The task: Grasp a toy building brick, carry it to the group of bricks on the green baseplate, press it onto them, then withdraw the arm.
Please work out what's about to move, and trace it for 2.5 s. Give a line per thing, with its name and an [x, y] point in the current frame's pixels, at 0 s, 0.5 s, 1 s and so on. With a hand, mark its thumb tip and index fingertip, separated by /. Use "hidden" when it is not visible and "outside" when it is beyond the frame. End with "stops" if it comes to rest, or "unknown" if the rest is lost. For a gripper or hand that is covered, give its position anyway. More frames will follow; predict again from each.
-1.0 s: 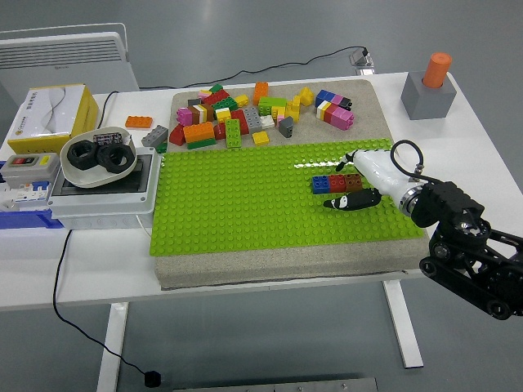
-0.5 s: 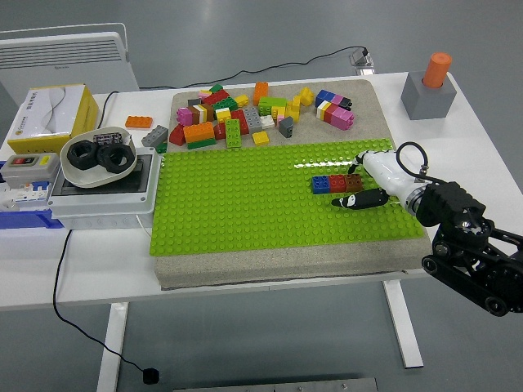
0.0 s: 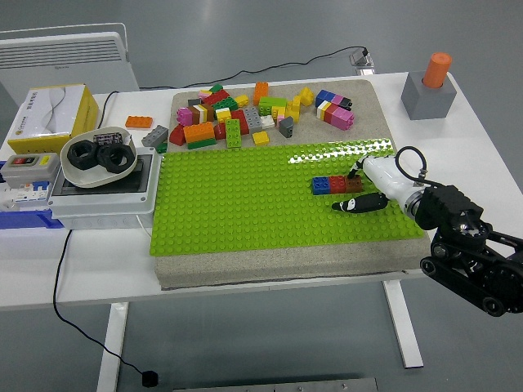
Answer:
white and black five-fingered robot hand: [333, 207]/[349, 178] [332, 208]/[349, 180] [331, 209]/[349, 181] [329, 199]/[347, 176] [341, 171]/[357, 153] [425, 176]/[411, 154]

